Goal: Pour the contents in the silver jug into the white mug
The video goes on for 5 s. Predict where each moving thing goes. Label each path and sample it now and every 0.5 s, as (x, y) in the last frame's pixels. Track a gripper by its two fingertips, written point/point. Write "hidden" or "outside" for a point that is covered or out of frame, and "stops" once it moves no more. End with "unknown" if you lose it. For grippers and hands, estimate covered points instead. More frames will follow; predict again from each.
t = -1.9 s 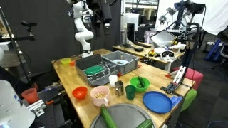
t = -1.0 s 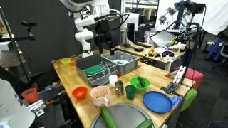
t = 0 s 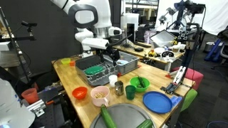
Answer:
gripper: (115, 65)/(104, 62) (112, 72)/(101, 69) (112, 73)/(100, 70) (111, 80)/(99, 77) (117, 82)/(105, 79) (119, 88)/(107, 85) (119, 88)/(108, 85) (123, 92)/(111, 88) (123, 94)/(112, 90) (124, 93)/(115, 90) (120, 95)/(117, 94)

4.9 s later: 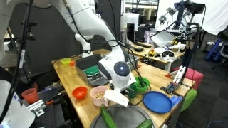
silver jug: hidden hidden hidden (117, 83) (119, 80) (119, 77) (119, 75) (118, 74) (115, 72) stops
gripper: (121, 95)/(117, 93) (119, 95)/(117, 94) (117, 95)/(114, 94) (117, 88)/(115, 88) (120, 85)/(117, 85) (120, 78)/(118, 78) (119, 77)/(117, 77) (118, 76)/(116, 77) (115, 70)/(113, 71) stops

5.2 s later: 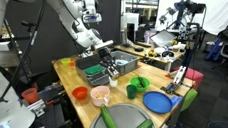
silver jug: (114, 73) (114, 74) (114, 73) (114, 72) (114, 72) (114, 71) (115, 70) (116, 69) stops
gripper: (115, 69)/(113, 70) (115, 69)/(114, 69) (116, 67)/(114, 67) (114, 66)/(112, 67) (113, 66)/(112, 67) (112, 65)/(111, 66) (113, 65)/(112, 65) (114, 62)/(112, 63) stops

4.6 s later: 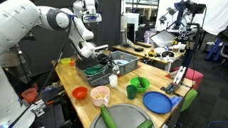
silver jug: (116, 69) (116, 68) (117, 67) (117, 67) (117, 66) (117, 65) (117, 64) (117, 64) (117, 64) (118, 68) (118, 71)
gripper: (114, 63)/(112, 64) (115, 63)/(113, 63) (115, 62)/(113, 62) (114, 61)/(113, 62) (114, 60)/(113, 61) (114, 59)/(113, 60) (114, 59)/(112, 60) (114, 59)/(112, 59) (114, 58)/(113, 59) (116, 62)/(114, 62) (117, 65)/(116, 66)

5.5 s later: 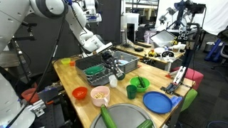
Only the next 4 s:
silver jug: (119, 74) (118, 77) (117, 81) (117, 84) (117, 87) (118, 91) stops
gripper: (118, 69)/(116, 70) (117, 75)/(115, 76) (115, 82)/(113, 83) (113, 88)/(111, 89) (112, 89)/(111, 89) (114, 87)/(108, 88) (116, 83)/(106, 85) (115, 81)/(106, 84) (115, 81)/(106, 84)

